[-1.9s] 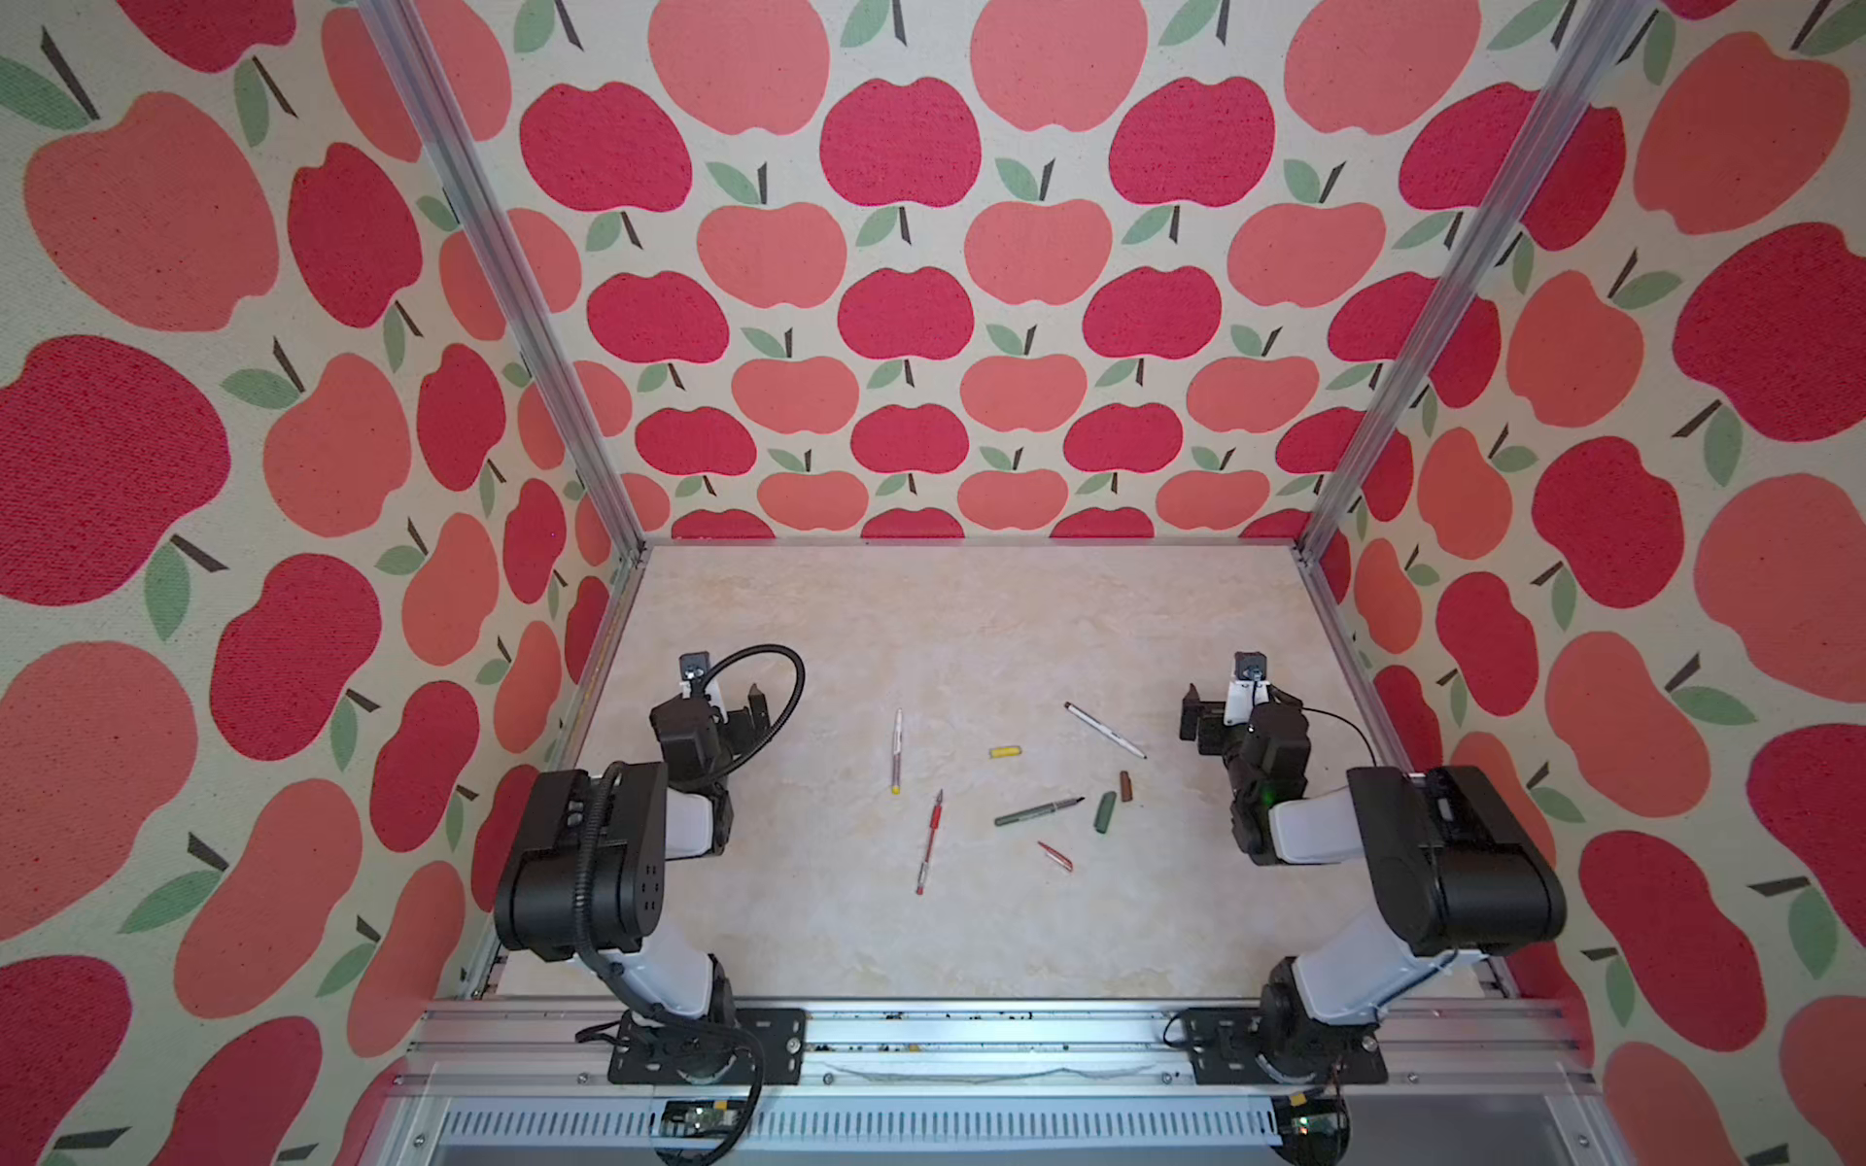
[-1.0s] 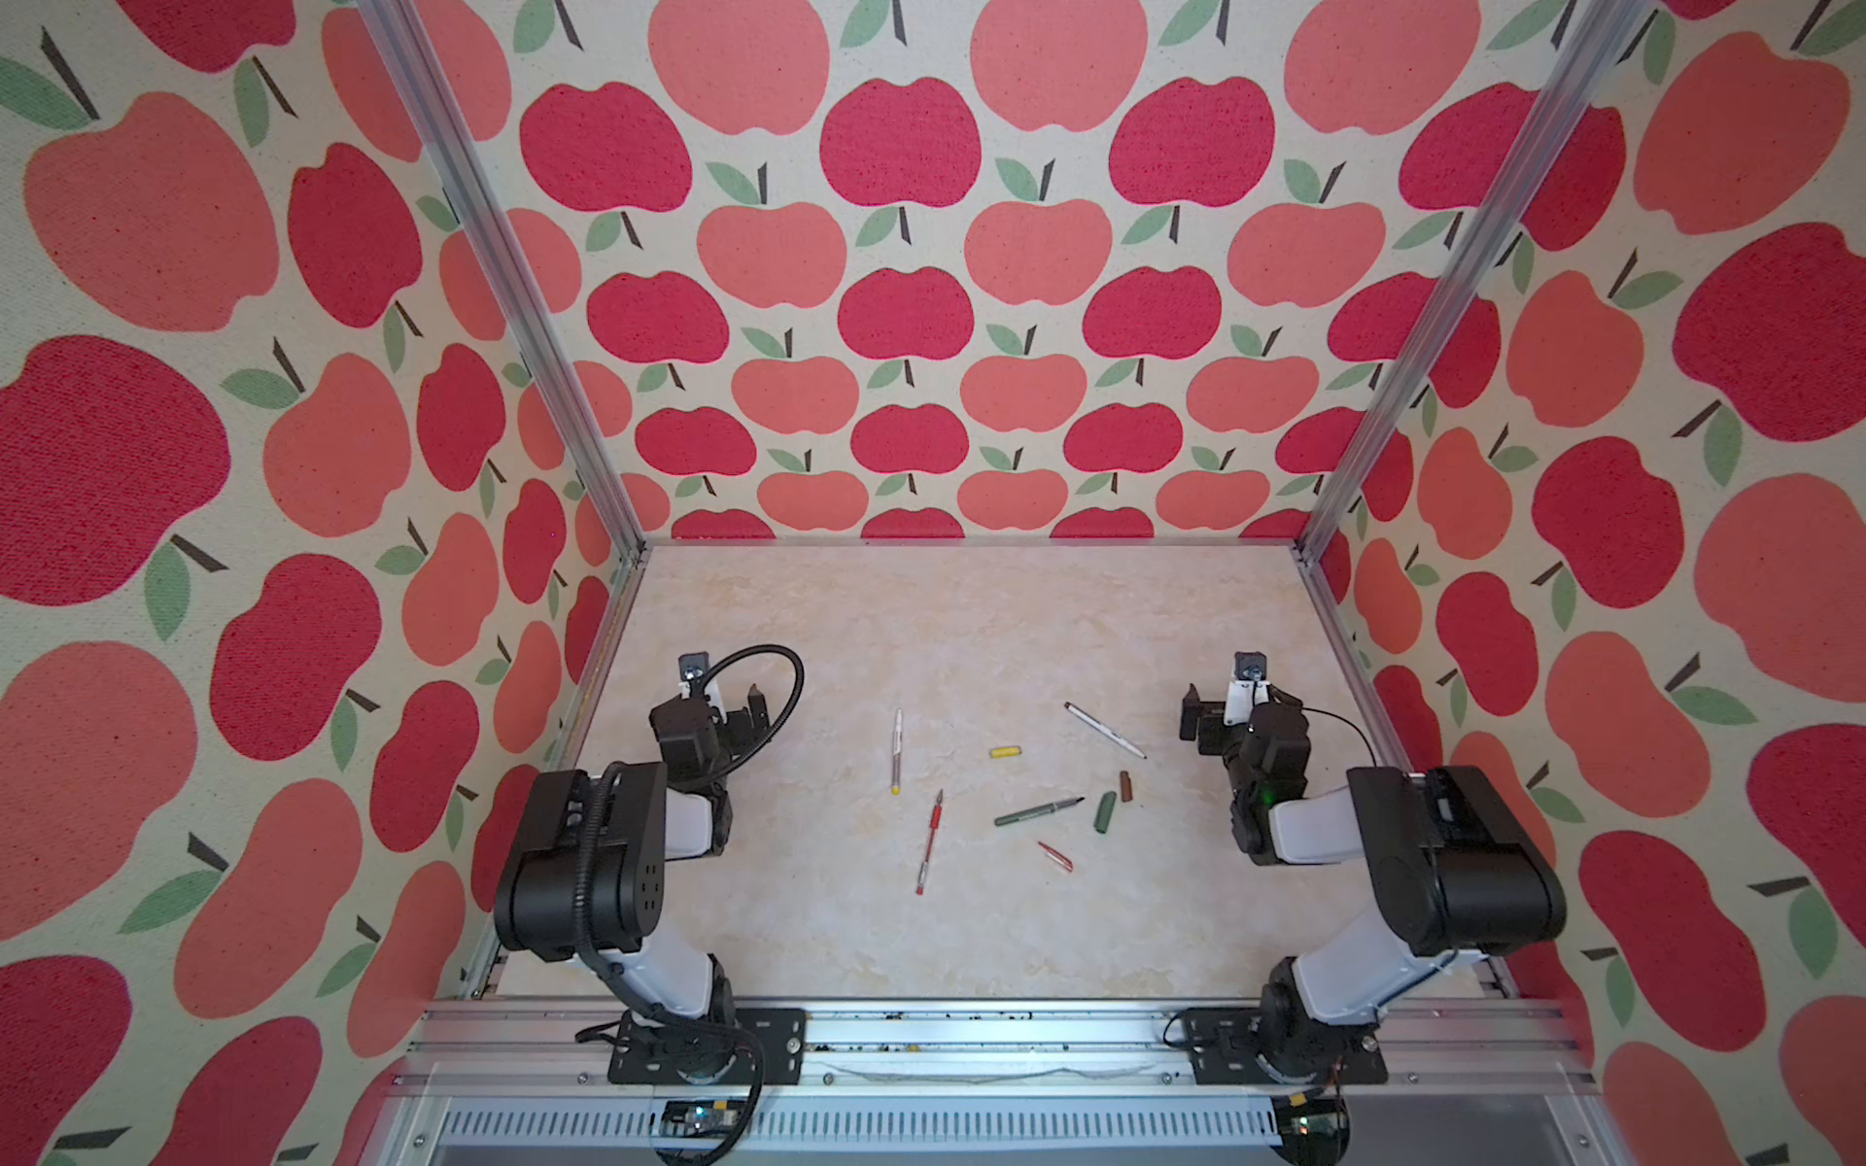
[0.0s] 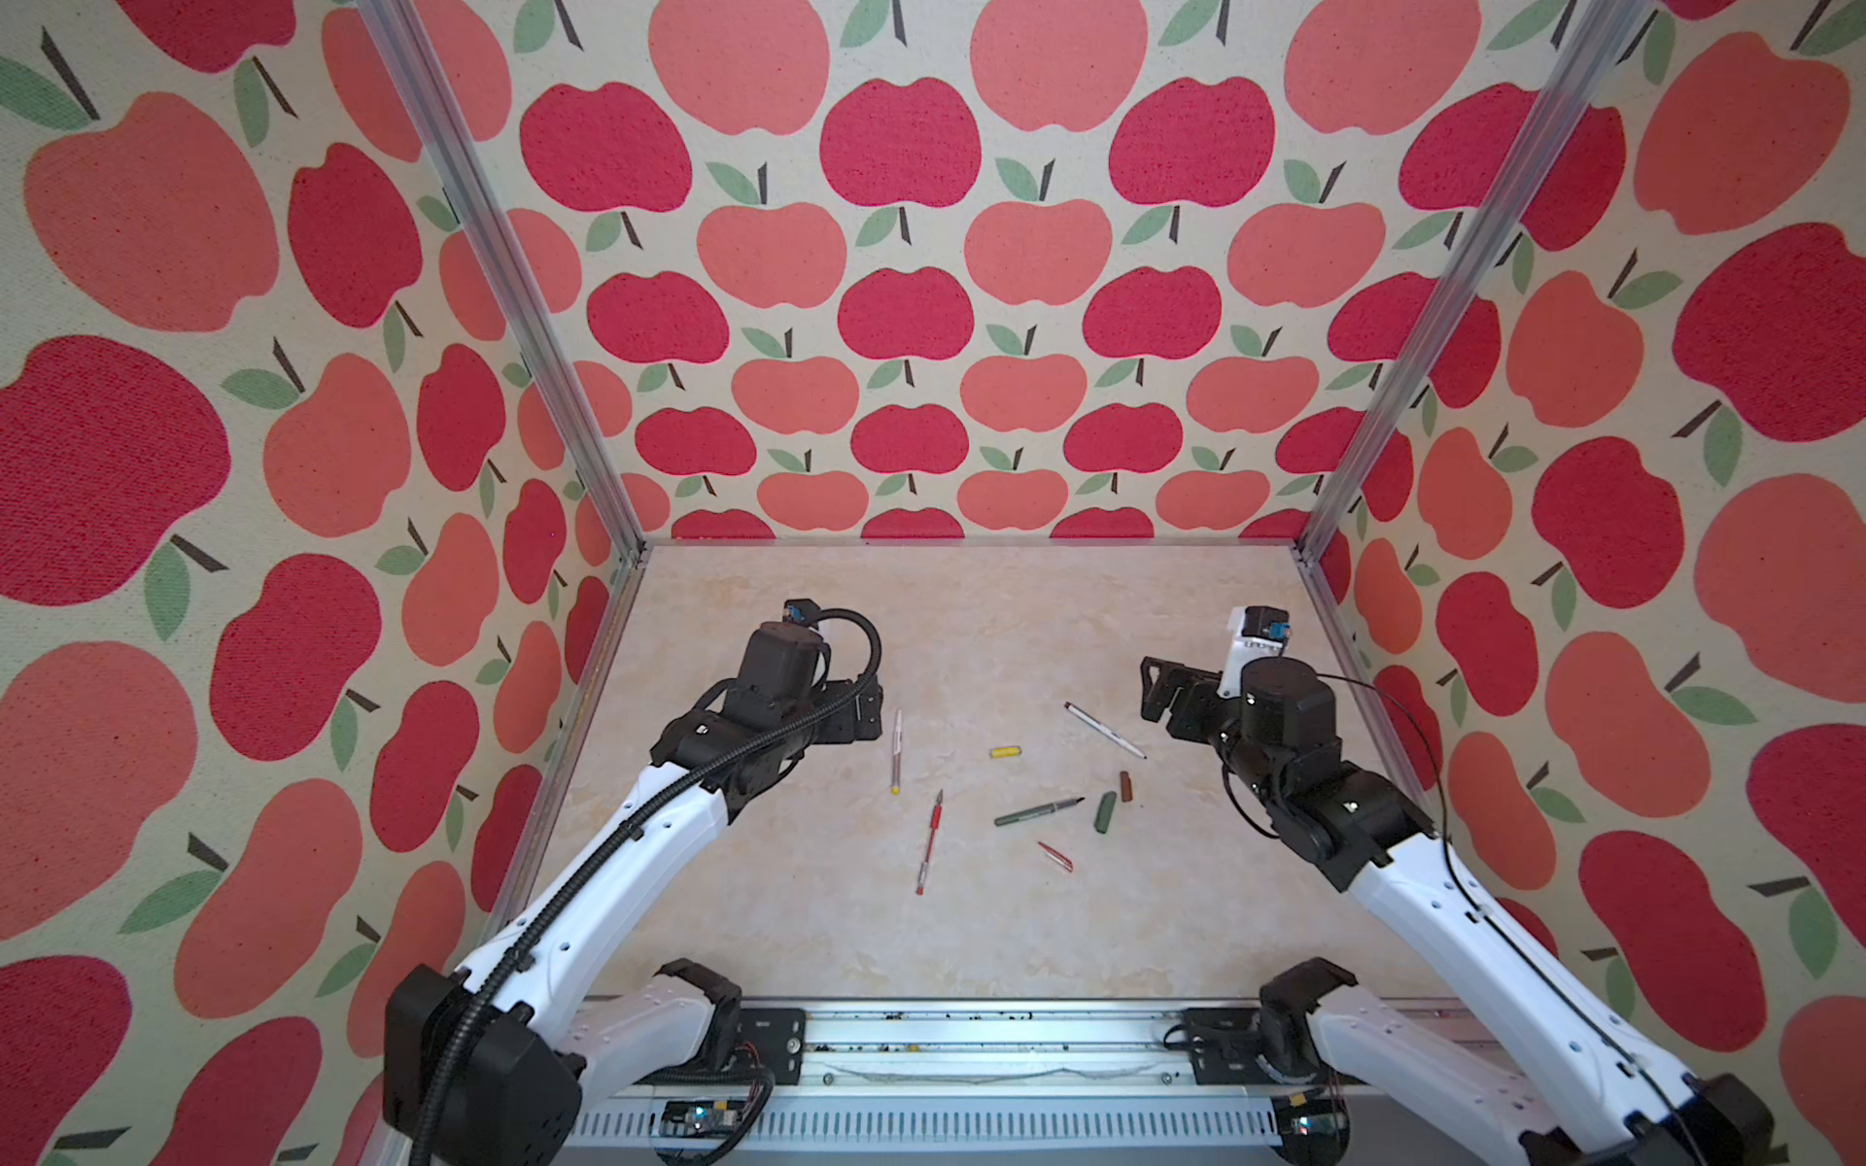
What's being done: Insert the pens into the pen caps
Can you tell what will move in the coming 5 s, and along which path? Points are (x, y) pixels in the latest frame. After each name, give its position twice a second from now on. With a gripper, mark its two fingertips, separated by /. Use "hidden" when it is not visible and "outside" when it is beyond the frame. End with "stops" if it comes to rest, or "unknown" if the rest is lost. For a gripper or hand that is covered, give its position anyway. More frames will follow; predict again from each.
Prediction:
left gripper: (822, 703)/(878, 703) (861, 754)/(914, 758) (869, 750)/(914, 753) (878, 751)/(901, 751) (881, 754)/(896, 754) (892, 764)/(907, 764) (895, 761)/(910, 761) (892, 778)/(904, 778) (874, 791)/(886, 791) stops
right gripper: (1143, 662)/(1190, 676) (1128, 696)/(1163, 720) (1125, 703)/(1157, 729) (1125, 703)/(1157, 729) (1122, 703)/(1154, 729) (1111, 705)/(1143, 732) (1082, 708)/(1111, 743) (1021, 691)/(1058, 723) (989, 735)/(1031, 770) (981, 735)/(1019, 764) (981, 737)/(1008, 756)

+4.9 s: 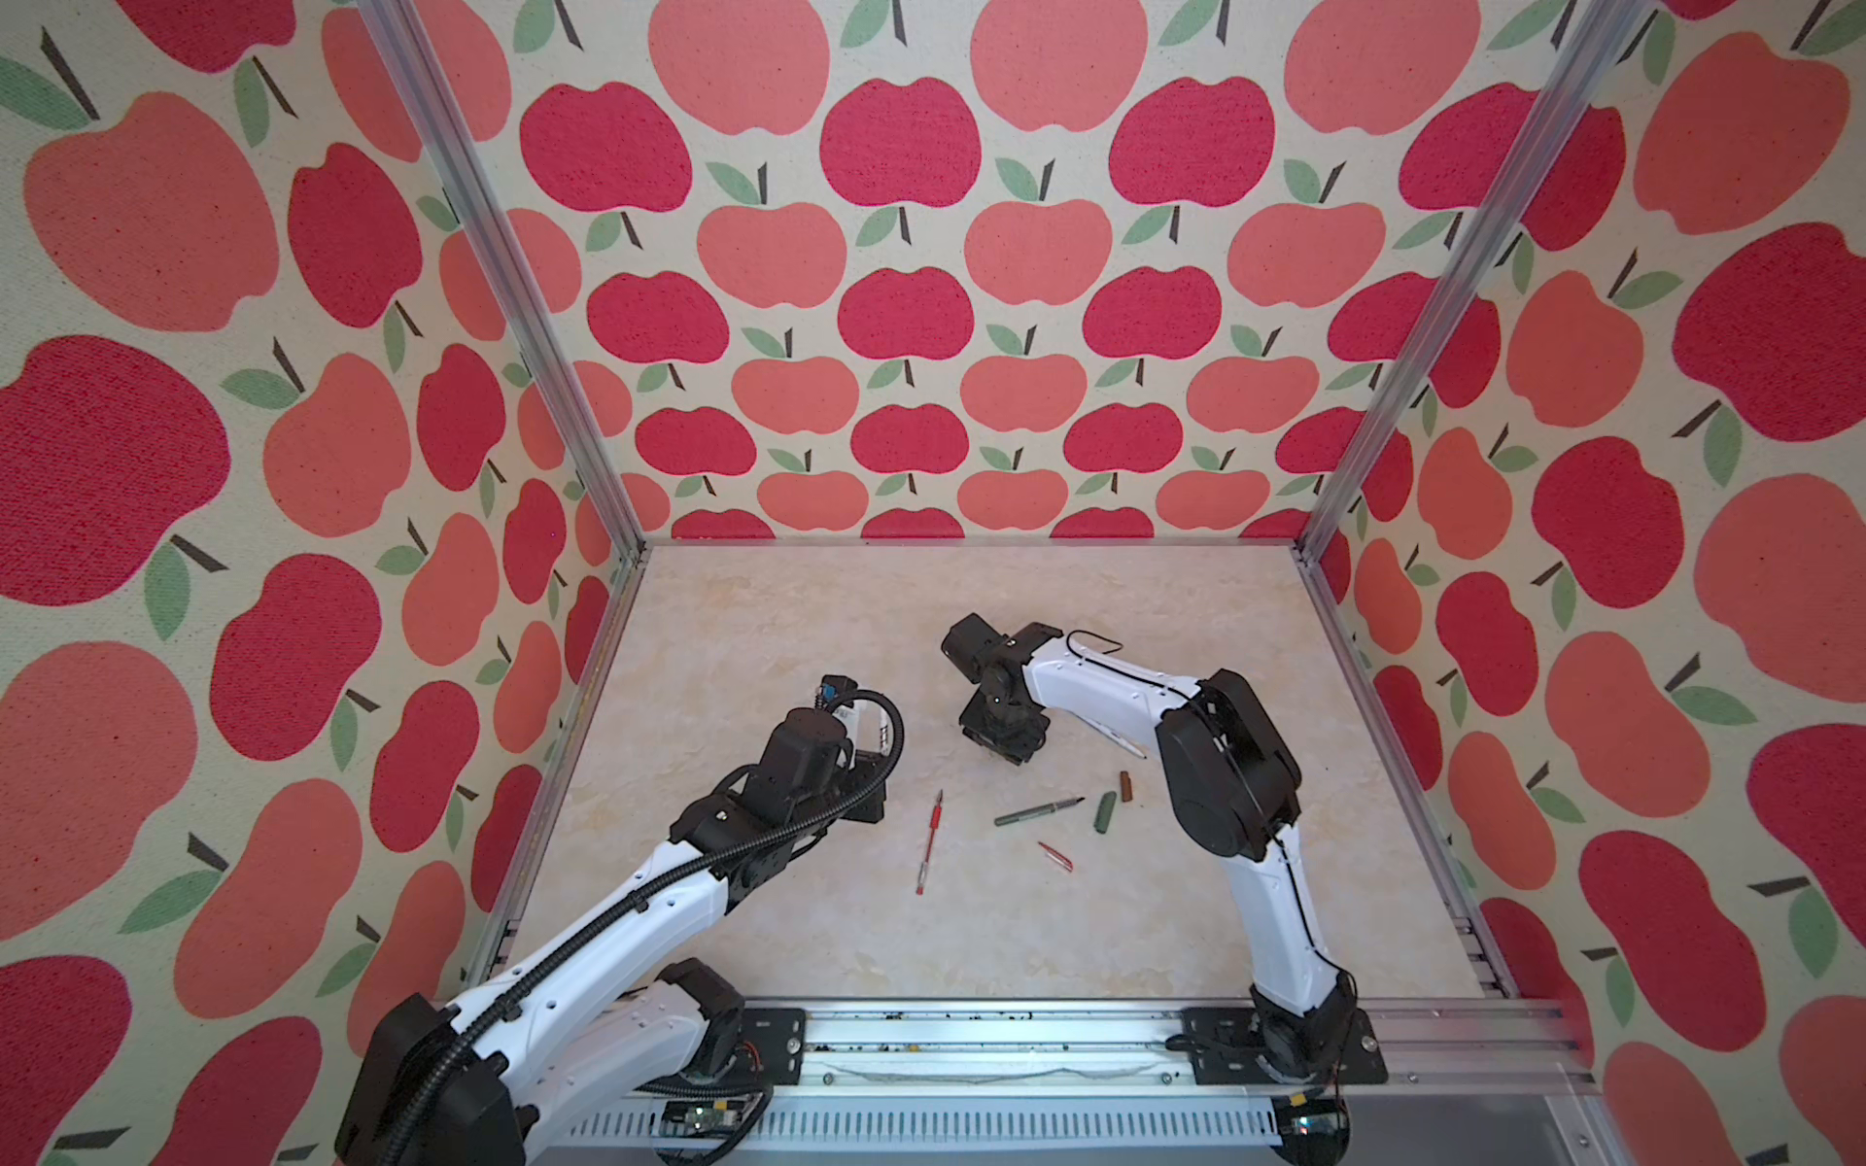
white pen with yellow end: (881, 764) (884, 762) (888, 761) (901, 763) (921, 767) (944, 774) (964, 775) stops
yellow pen cap: hidden hidden (994, 744) (1001, 739) (1008, 729) (1009, 714) (997, 701) (984, 698) stops
left gripper: (872, 796)/(883, 796) (877, 794)/(888, 794) (881, 793)/(893, 793) (892, 793)/(904, 793) (914, 789)/(925, 789) (938, 787)/(950, 789) (958, 785)/(969, 788) stops
right gripper: (980, 737)/(1009, 758) (985, 734)/(1006, 748) (988, 732)/(1003, 740) (994, 725)/(1008, 733) (999, 713)/(1012, 722) (1000, 698)/(1010, 707) (989, 688)/(996, 697) (977, 687)/(983, 696) stops

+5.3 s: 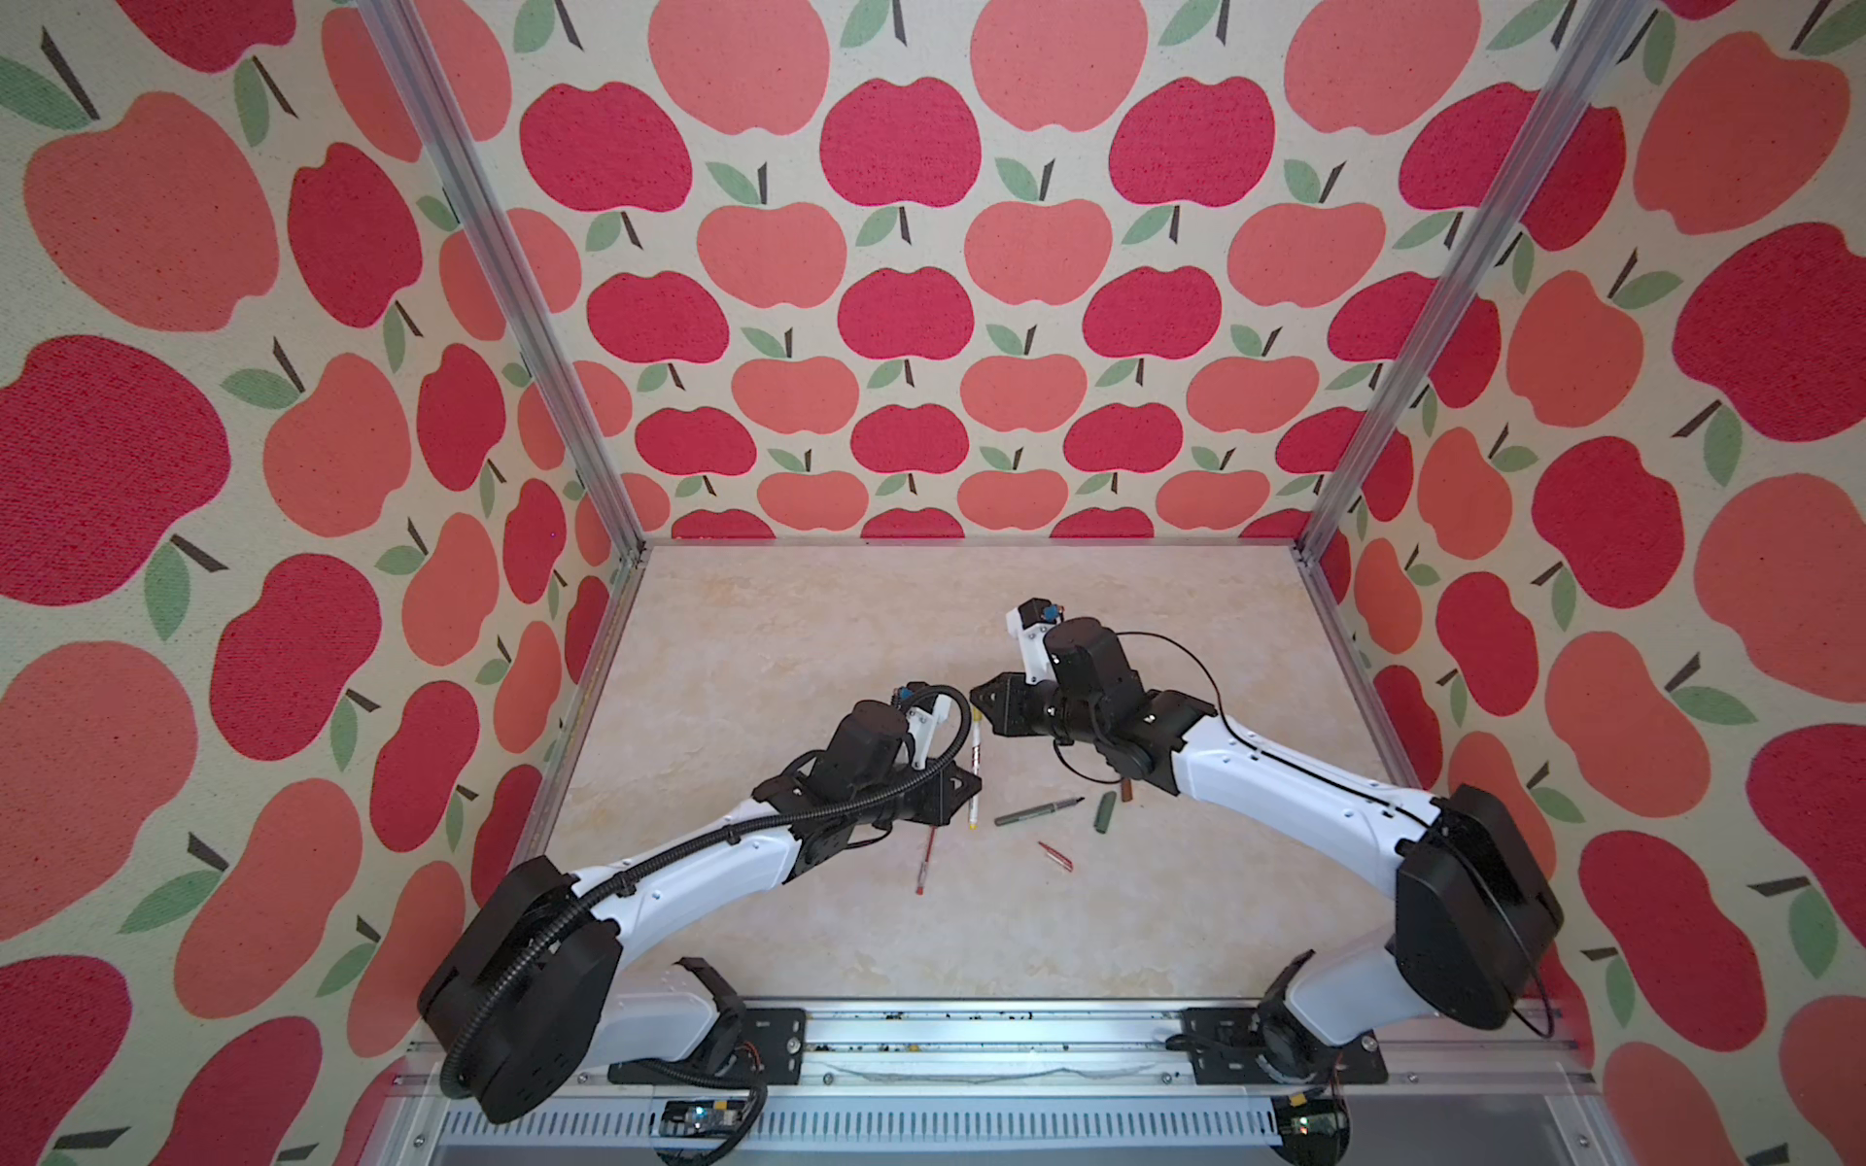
white pen with yellow end: (974, 772) (974, 772) (971, 772) (956, 772) (942, 770) (936, 770) (924, 772) (924, 775) (918, 717) (938, 736) (943, 742)
yellow pen cap: (977, 703) (977, 714) (974, 717) (962, 720) (945, 723) (942, 726) (930, 732) (929, 731) (913, 670) (943, 697) (951, 707)
left gripper: (968, 781)/(980, 784) (968, 778)/(980, 781) (965, 778)/(980, 781) (951, 778)/(965, 781) (936, 775)/(948, 778) (930, 775)/(942, 778) (918, 778)/(933, 781) (918, 778)/(932, 781) (913, 729)/(924, 732) (932, 746)/(948, 749) (936, 745)/(953, 748)
right gripper: (971, 691)/(977, 700) (971, 703)/(977, 711) (968, 703)/(974, 711) (956, 705)/(962, 714) (942, 705)/(948, 714) (936, 708)/(942, 717) (927, 711)/(933, 720) (929, 712)/(936, 725) (959, 720)/(988, 761) (970, 685)/(1013, 726) (952, 686)/(990, 722)

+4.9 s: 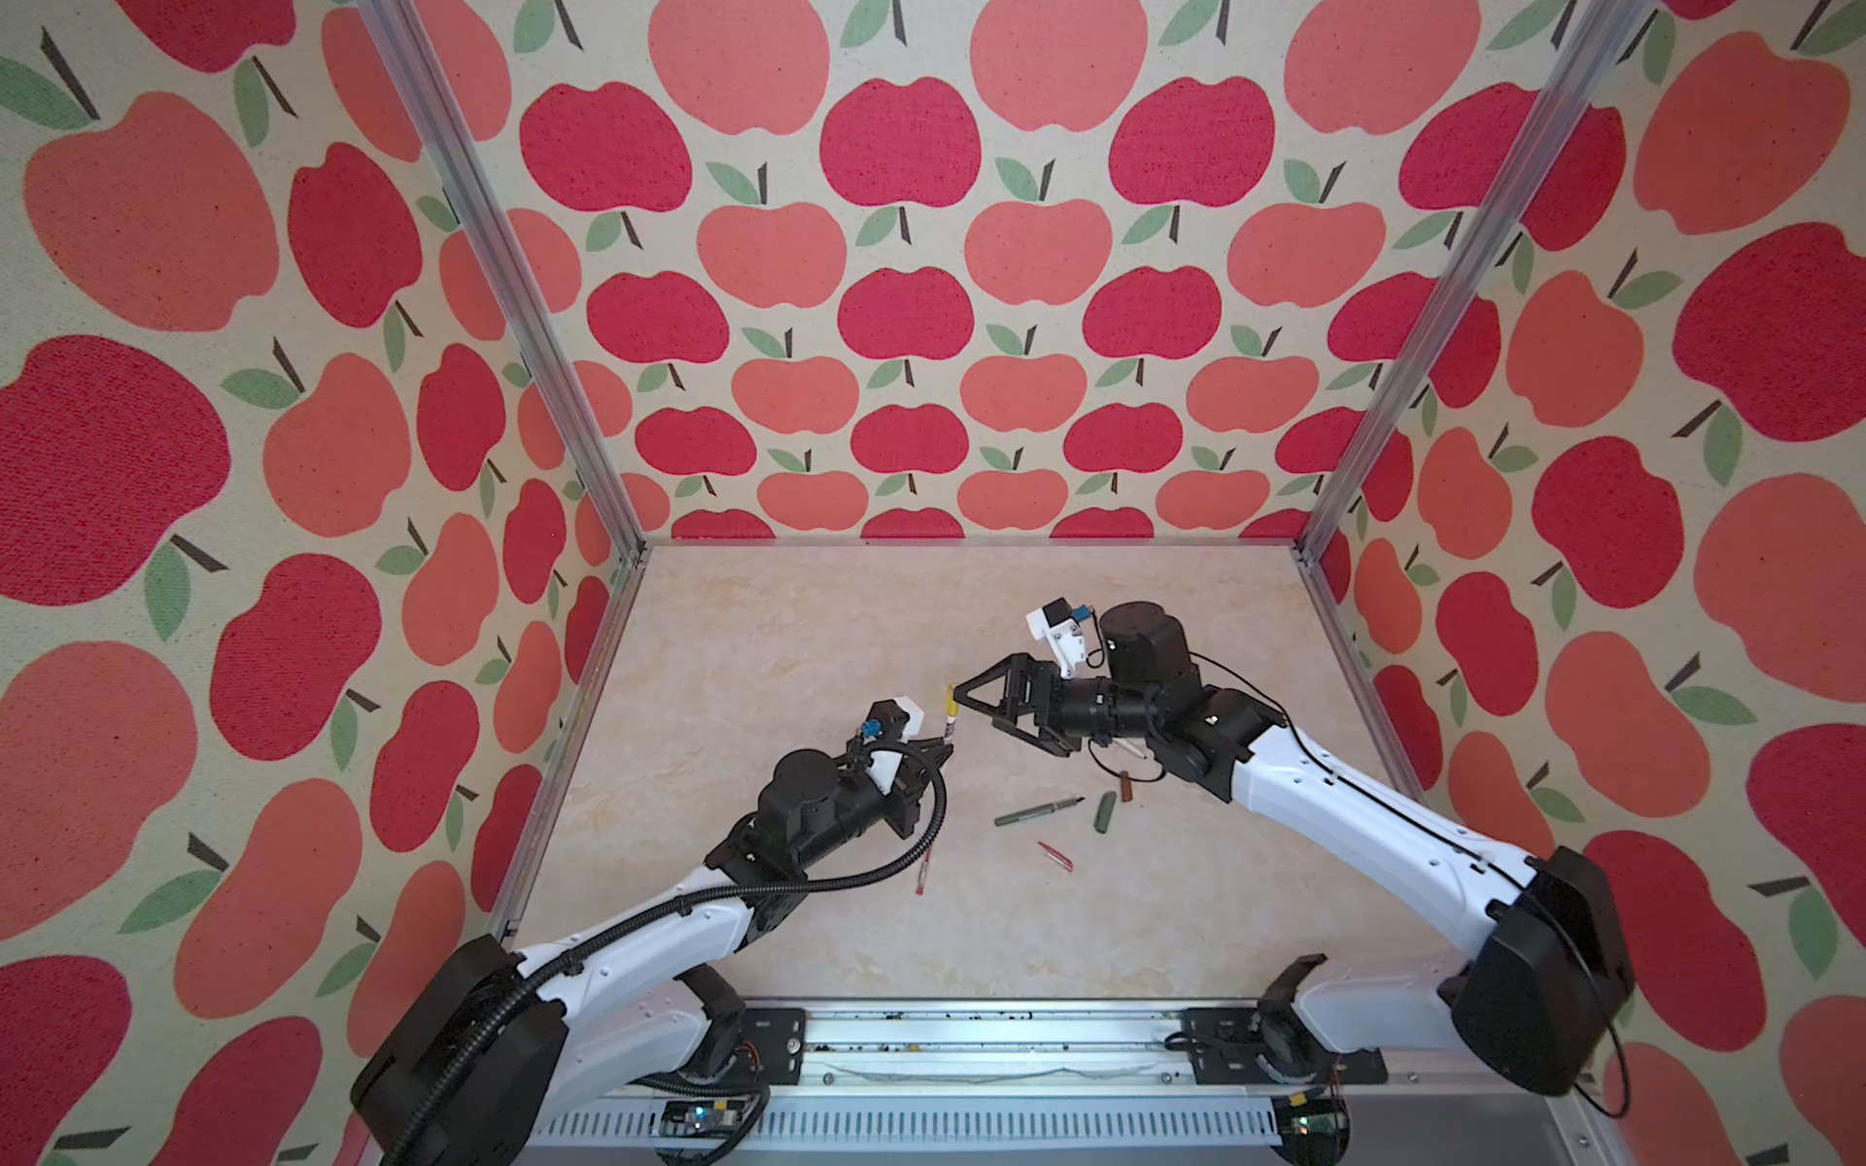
white pen with yellow end: (942, 743) (944, 741) (941, 745) (938, 748) (936, 758) (938, 755) (926, 737) (872, 757) (858, 821) (863, 819) (863, 805)
yellow pen cap: (951, 708) (953, 704) (951, 709) (950, 714) (948, 731) (950, 722) (936, 698) (870, 710) hidden hidden (883, 770)
left gripper: (936, 746)/(953, 749) (936, 743)/(953, 746) (935, 742)/(952, 745) (933, 742)/(951, 745) (933, 746)/(951, 749) (931, 746)/(949, 749) (915, 751)/(932, 754) (866, 788)/(884, 788) (849, 834)/(867, 834) (846, 834)/(874, 834) (821, 787)/(864, 787)
right gripper: (953, 691)/(994, 726) (948, 679)/(979, 717) (948, 689)/(976, 729) (944, 691)/(969, 731) (937, 702)/(960, 743) (954, 686)/(974, 730) (1021, 628)/(1035, 671) (1048, 703)/(1076, 739) (1058, 730)/(1084, 765) stops

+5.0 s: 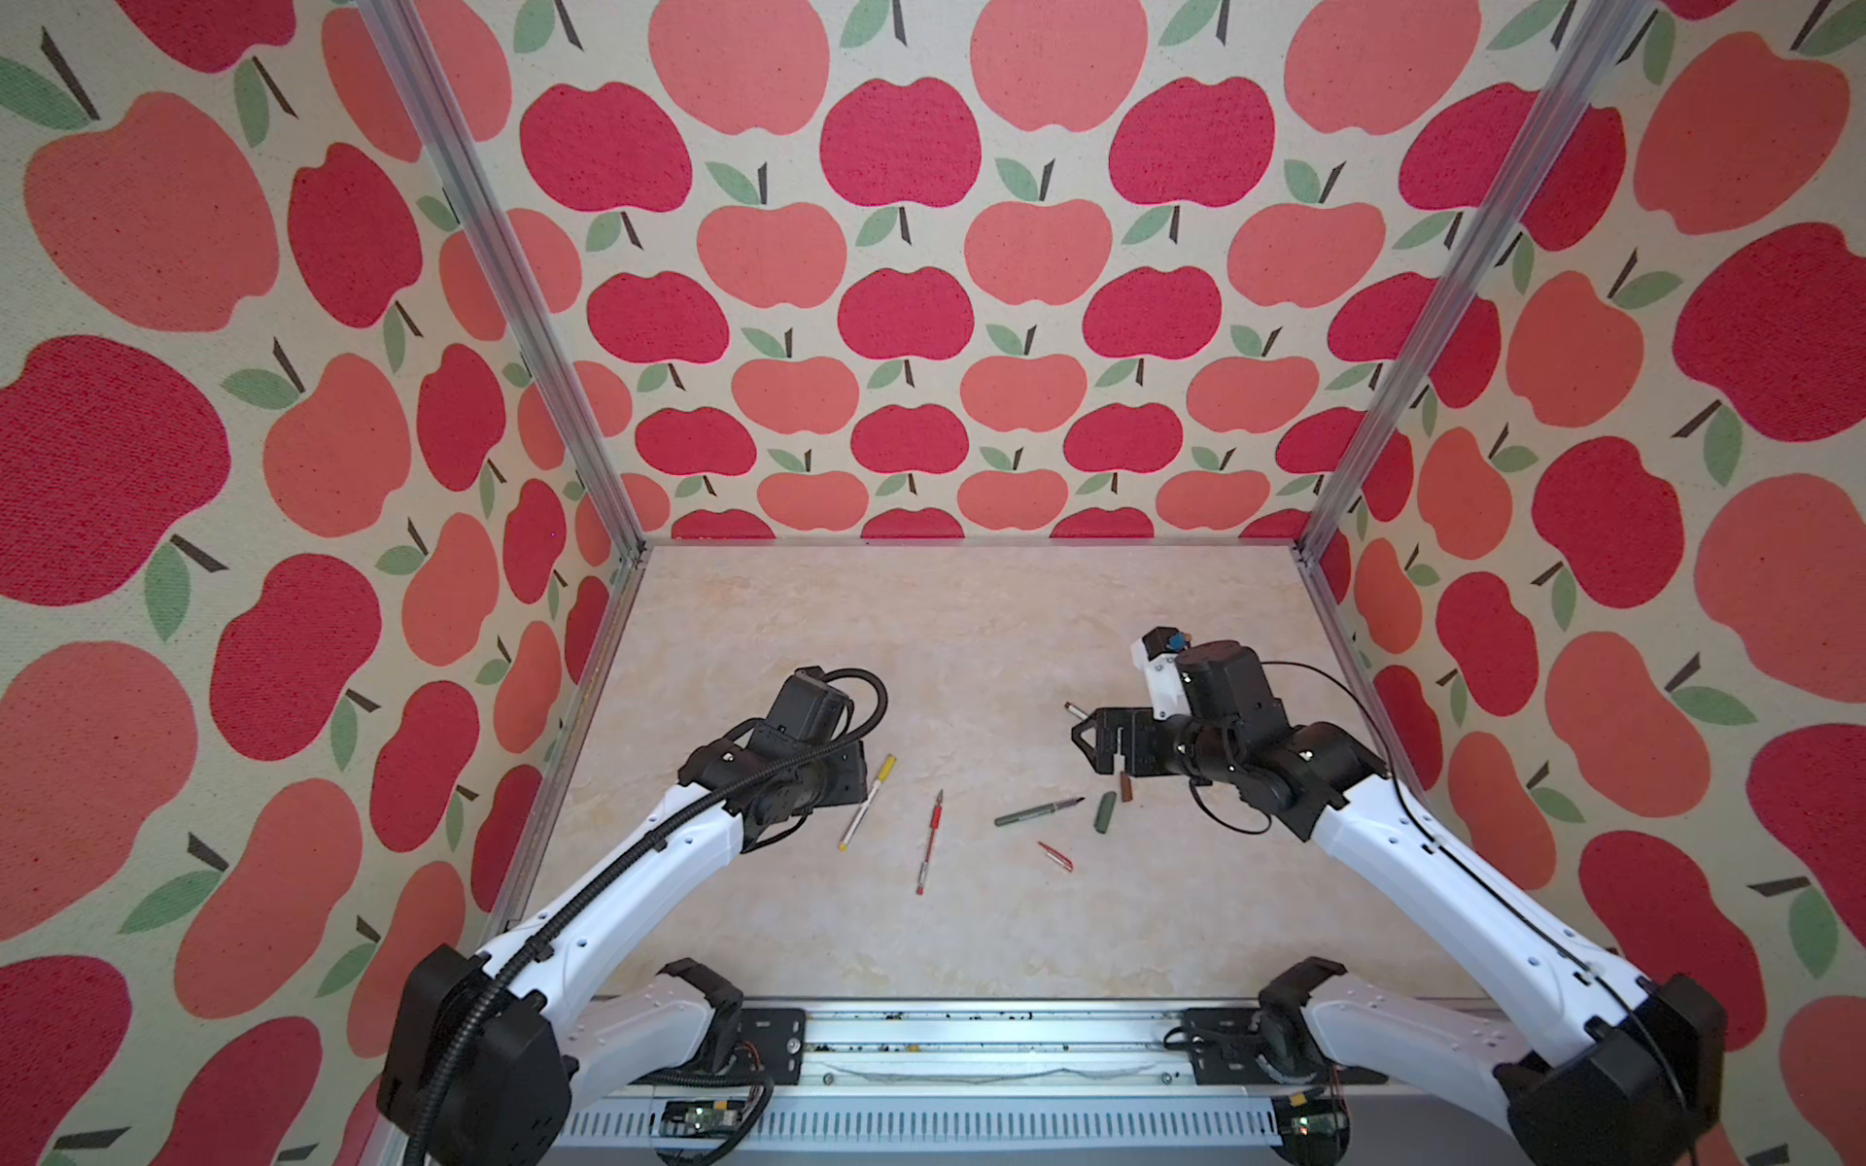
red pen: (930, 840) (930, 840) (930, 840) (930, 840) (930, 840) (928, 840) (942, 828) (980, 770) (1006, 758) stops
left gripper: (819, 784)/(863, 784) (850, 815)/(892, 818) (881, 845)/(921, 851) (907, 848)/(951, 854) (915, 860)/(948, 869) (918, 860)/(938, 866) (930, 854)/(948, 857) (968, 793)/(980, 796) (997, 767)/(1009, 770) stops
right gripper: (1070, 732)/(1096, 770) (1071, 739)/(1098, 775) (1073, 746)/(1099, 781) (1085, 793)/(1111, 825) (1085, 793)/(1111, 825) (1092, 783)/(1118, 818) (1079, 772)/(1111, 807) (1050, 746)/(1088, 778) (1015, 732)/(1050, 761) (1009, 726)/(1031, 746) (1006, 723)/(1019, 736)

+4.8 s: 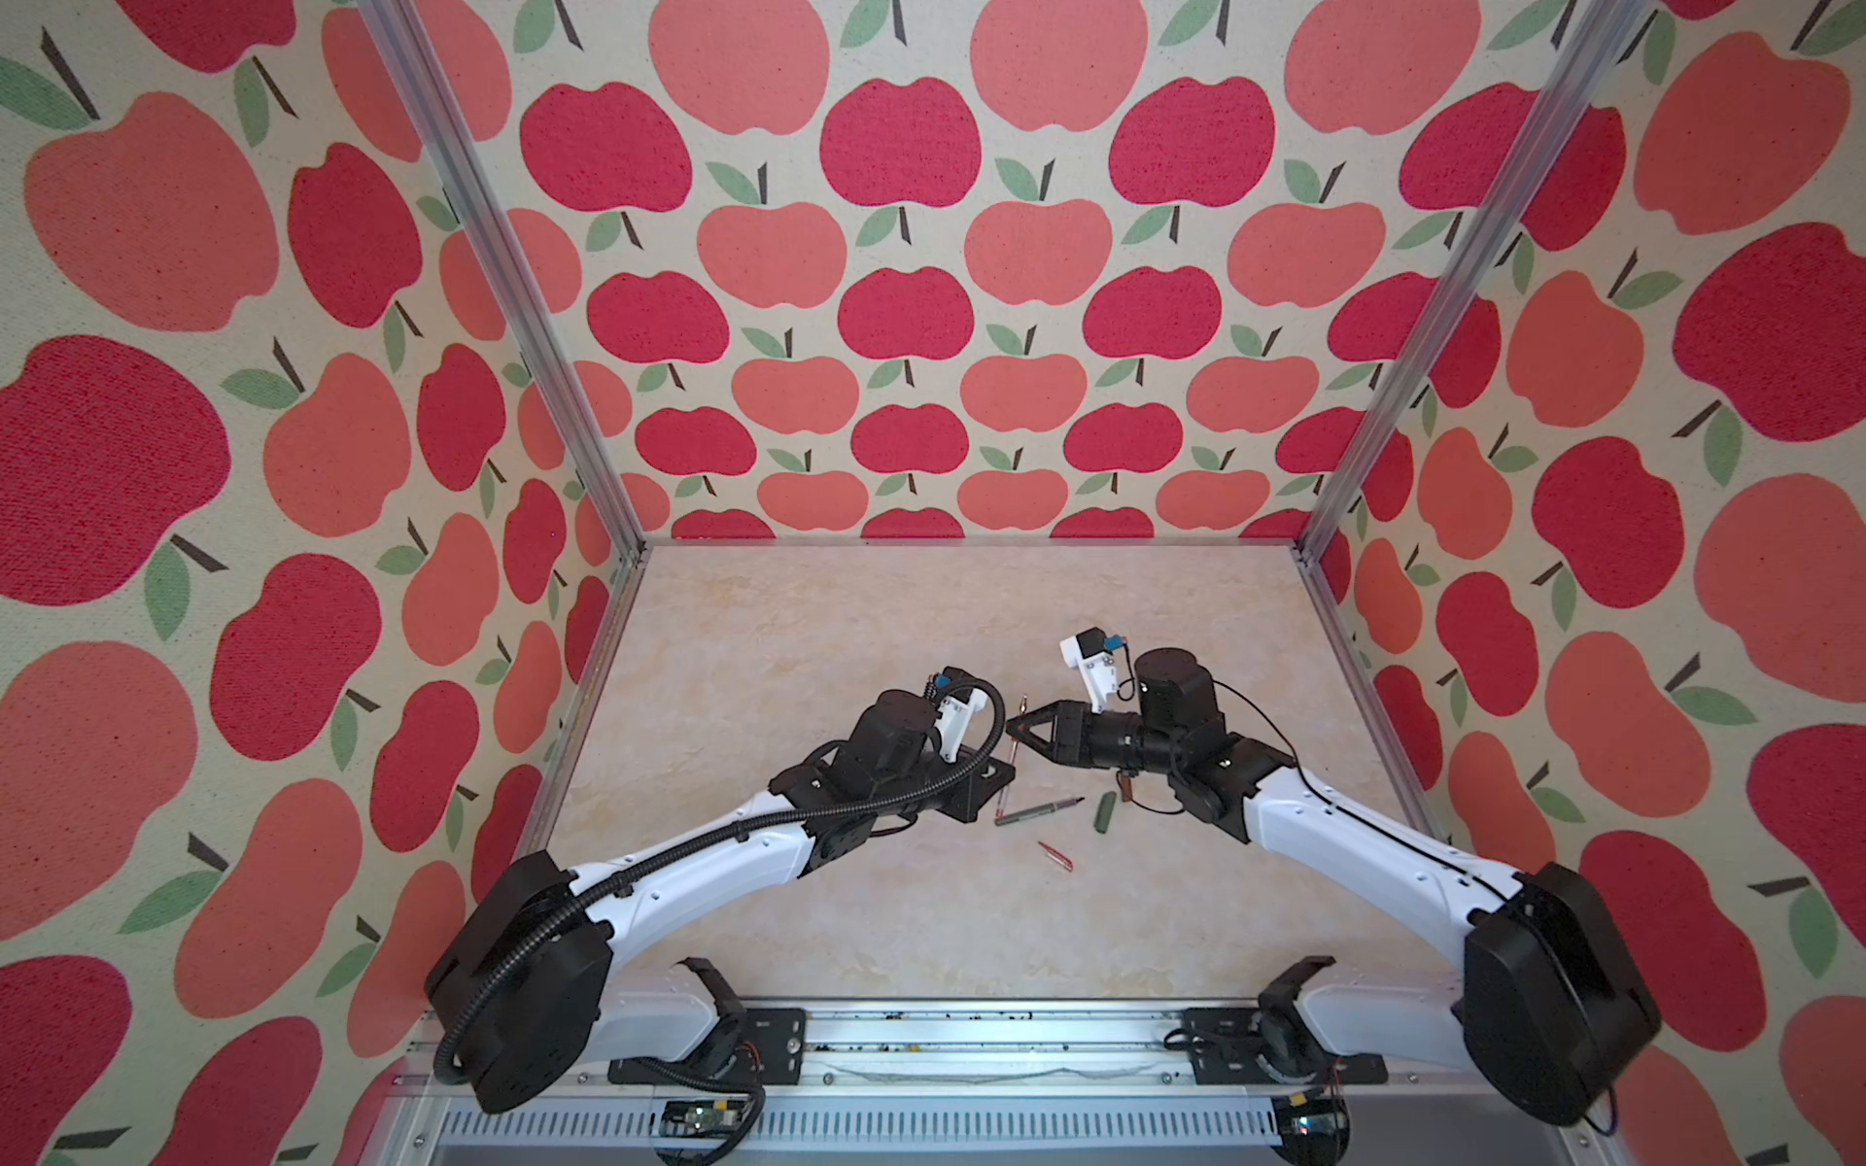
red pen: (1012, 755) (1012, 755) (1012, 753) (1010, 750) (1007, 747) (971, 742) (935, 747) (913, 753) (900, 755) stops
left gripper: (1003, 767)/(1015, 770) (1003, 767)/(1018, 772) (1001, 767)/(1021, 776) (1000, 767)/(1021, 776) (998, 764)/(1018, 773) (962, 761)/(983, 765) (927, 764)/(949, 769) (904, 769)/(928, 775) (893, 774)/(916, 778) stops
right gripper: (1006, 723)/(1021, 737) (1006, 723)/(1018, 735) (1000, 719)/(1016, 735) (997, 715)/(1015, 733) (995, 714)/(1019, 736) (1032, 724)/(1079, 768) (1044, 791)/(1080, 835) (1042, 833)/(1068, 866) (1038, 825)/(1078, 861) (1037, 837)/(1081, 886) (1036, 847)/(1067, 887)

